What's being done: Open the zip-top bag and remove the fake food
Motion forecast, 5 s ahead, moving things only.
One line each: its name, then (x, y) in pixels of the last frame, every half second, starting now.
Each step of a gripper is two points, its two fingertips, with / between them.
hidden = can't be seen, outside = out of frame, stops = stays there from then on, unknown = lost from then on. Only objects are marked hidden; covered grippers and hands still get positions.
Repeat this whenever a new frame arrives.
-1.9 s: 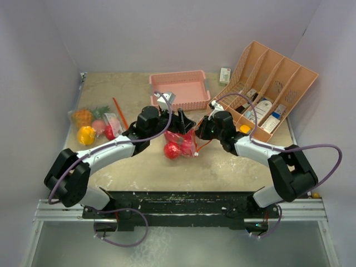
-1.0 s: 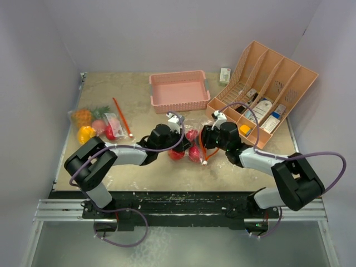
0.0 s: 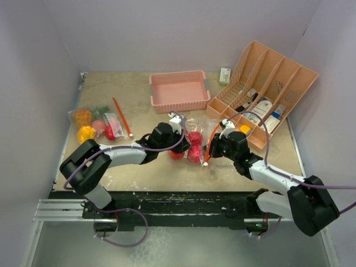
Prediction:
bright red fake apple: (195, 155) (194, 156) (194, 155) (194, 152) (195, 148) (196, 146) (196, 144) (197, 143) (198, 141) (198, 141) (202, 149)
dark red fake apple: (195, 139) (195, 140) (194, 140) (195, 137) (195, 134) (195, 133) (195, 131) (197, 129) (198, 128) (199, 127) (202, 131)
dark red fake apple: hidden (182, 138) (181, 136) (179, 133) (179, 132) (180, 131) (180, 129) (182, 127) hidden hidden hidden
red-yellow fake apple: (177, 152) hidden hidden hidden hidden hidden hidden hidden (178, 141) (179, 140) (182, 142)
robot's left gripper: (191, 146)/(191, 146) (193, 152)/(193, 152) (189, 160)/(189, 160) (192, 165)/(192, 165) (194, 162)/(194, 162) (190, 152)/(190, 152) (191, 153)/(191, 153) (191, 142)/(191, 142) (190, 140)/(190, 140) (195, 135)/(195, 135) (203, 144)/(203, 144)
robot's right gripper: (203, 147)/(203, 147) (203, 149)/(203, 149) (202, 149)/(202, 149) (199, 148)/(207, 147) (203, 151)/(203, 151) (203, 150)/(204, 149) (200, 149)/(209, 148) (206, 146)/(206, 146) (207, 144)/(207, 144) (204, 143)/(212, 143) (199, 141)/(210, 140)

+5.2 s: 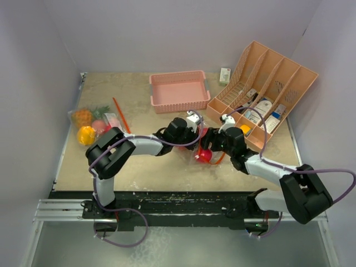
clear zip-top bag with orange zipper: (197, 144) (198, 145) (197, 145) (197, 146) (200, 146) (199, 146) (199, 146) (198, 146) (198, 146) (195, 148) (191, 152)
bright red fake apple: (204, 155) (205, 159) (208, 162) (210, 161) (210, 152) (207, 138) (204, 124) (201, 110) (198, 96) (197, 92) (197, 92)
dark red fake apple: (204, 134) (207, 137) (207, 137) (207, 137) (205, 137) (205, 137) (205, 137) (205, 138) (205, 138) (203, 139) (200, 141)
red-yellow fake apple: (183, 143) hidden hidden hidden hidden hidden hidden hidden (181, 136) (178, 140) (174, 147)
robot's left gripper: (202, 145)/(202, 145) (201, 148)/(201, 148) (199, 150)/(199, 150) (198, 149)/(198, 149) (196, 149)/(196, 149) (189, 154)/(189, 154) (187, 155)/(187, 155) (184, 148)/(192, 152) (184, 125)/(193, 129) (180, 128)/(188, 131) (178, 133)/(185, 135)
robot's right gripper: (198, 141)/(209, 140) (200, 150)/(214, 149) (198, 155)/(209, 155) (200, 155)/(212, 155) (201, 145)/(213, 145) (193, 100)/(207, 100) (188, 89)/(202, 88) (187, 85)/(204, 82) (210, 95)/(219, 94) (208, 145)/(211, 145) (207, 157)/(210, 158)

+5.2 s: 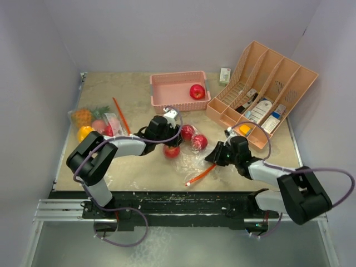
dark red fake apple: (199, 142) (196, 141) (195, 139) (197, 139) (197, 139) (196, 139) (195, 140) (195, 140) (195, 141) (191, 145) (189, 149)
dark red fake apple: (187, 132) (183, 134) (181, 135) (182, 134) (182, 134) (181, 134) (180, 135) (179, 136) (178, 137) (175, 144) (172, 150)
red-yellow fake apple: (171, 150) (171, 155) (171, 158) (171, 157) (172, 157) (172, 158) (171, 158) (171, 158) (170, 158) (170, 162) (170, 167)
robot's left gripper: (177, 138)/(183, 141) (175, 147)/(182, 149) (179, 144)/(182, 145) (179, 143)/(182, 144) (179, 143)/(182, 144) (178, 145)/(182, 146) (177, 145)/(182, 147) (173, 141)/(179, 143) (179, 126)/(187, 129) (187, 128)/(193, 130) (183, 138)/(185, 139)
robot's right gripper: (205, 158)/(208, 159) (198, 141)/(201, 141) (213, 140)/(215, 140) (216, 159)/(217, 159) (209, 157)/(210, 158) (197, 149)/(202, 151) (193, 146)/(199, 150) (195, 149)/(200, 152) (198, 147)/(202, 147) (206, 142)/(212, 141) (208, 151)/(215, 152)

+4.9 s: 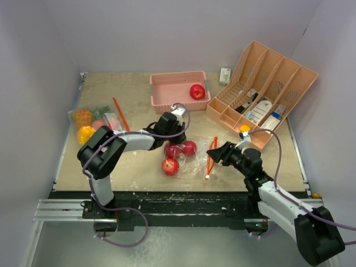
dark red fake apple: (189, 148) (188, 150) (191, 151) (192, 151) (194, 150) (197, 149) (201, 147) (203, 143) (202, 142) (205, 141) (209, 140)
dark red fake apple: (172, 150) (171, 152) (174, 155) (176, 155) (176, 155) (175, 155) (176, 155) (178, 154) stops
red-yellow fake apple: (170, 166) (171, 169) (176, 171) (178, 173) (178, 173) (179, 173) (180, 171) (183, 169) (182, 172) (183, 172) (186, 171)
robot's left gripper: (184, 137)/(186, 138) (182, 140)/(183, 140) (181, 141)/(181, 141) (180, 134)/(180, 134) (188, 142)/(188, 142) (187, 151)/(187, 151) (195, 150)/(195, 150) (199, 147)/(199, 147) (195, 147)/(195, 147) (198, 142)/(198, 142) (198, 145)/(198, 145)
robot's right gripper: (208, 151)/(215, 152) (208, 152)/(210, 153) (211, 144)/(213, 144) (218, 145)/(224, 146) (225, 152)/(225, 152) (216, 150)/(216, 150) (210, 146)/(213, 147) (208, 146)/(214, 147) (211, 144)/(213, 144) (211, 144)/(211, 144) (209, 143)/(214, 144)

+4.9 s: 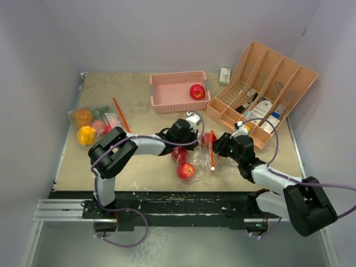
dark red fake apple: (209, 140) (210, 139) (211, 139) (214, 126) (204, 98) (191, 94) (181, 97) (172, 100) (170, 101) (173, 101) (174, 101)
robot's left gripper: (198, 144)/(198, 144) (199, 146)/(199, 146) (199, 146)/(199, 146) (196, 145)/(196, 145) (186, 143)/(193, 147) (166, 134)/(181, 140) (167, 141)/(177, 145) (172, 148)/(173, 148) (176, 148)/(176, 148) stops
robot's right gripper: (210, 143)/(213, 144) (204, 138)/(216, 141) (204, 137)/(215, 139) (209, 127)/(221, 128) (198, 93)/(211, 94) (186, 88)/(199, 87) (188, 87)/(204, 84) (211, 113)/(219, 113) (217, 138)/(220, 138) (212, 142)/(214, 142) (217, 137)/(217, 137)

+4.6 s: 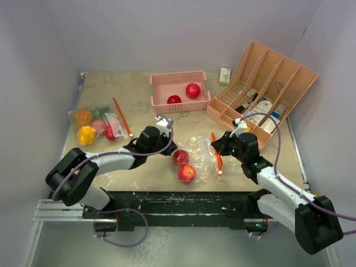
clear zip-top bag with orange zipper: (197, 158) (202, 155) (206, 153) (206, 153) (205, 153) (201, 147) (198, 144) stops
dark red fake apple: (181, 158) (185, 155) (188, 152) (190, 151) (190, 149) (199, 147) (206, 149) stops
red-yellow fake apple: (187, 174) (190, 171) (192, 170) (193, 170) (191, 169) (186, 158) (184, 154) stops
robot's left gripper: (177, 146)/(177, 146) (171, 144)/(175, 145) (173, 149)/(185, 152) (183, 160)/(190, 161) (187, 159)/(187, 159) (183, 130)/(183, 130) (179, 145)/(179, 145) stops
robot's right gripper: (212, 143)/(212, 143) (218, 136)/(218, 136) (217, 140)/(218, 140) (217, 141)/(218, 141) (218, 142)/(219, 142) (217, 142)/(217, 142) (216, 144)/(219, 144) (227, 142)/(228, 142) (217, 139)/(217, 139) (207, 135)/(214, 134) (205, 140)/(216, 138)

